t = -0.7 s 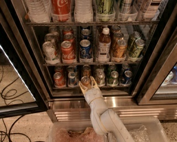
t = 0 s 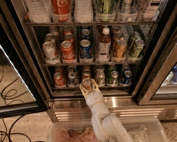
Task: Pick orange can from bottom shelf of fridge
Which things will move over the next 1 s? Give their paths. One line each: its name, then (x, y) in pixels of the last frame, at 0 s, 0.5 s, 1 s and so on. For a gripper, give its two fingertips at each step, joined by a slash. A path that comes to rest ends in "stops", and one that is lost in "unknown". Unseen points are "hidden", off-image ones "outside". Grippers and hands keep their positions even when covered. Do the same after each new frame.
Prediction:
orange can: (87, 85) (91, 95) (91, 101)
robot gripper: (80, 85)/(92, 79) (84, 93)/(96, 89) (84, 97)/(94, 93)

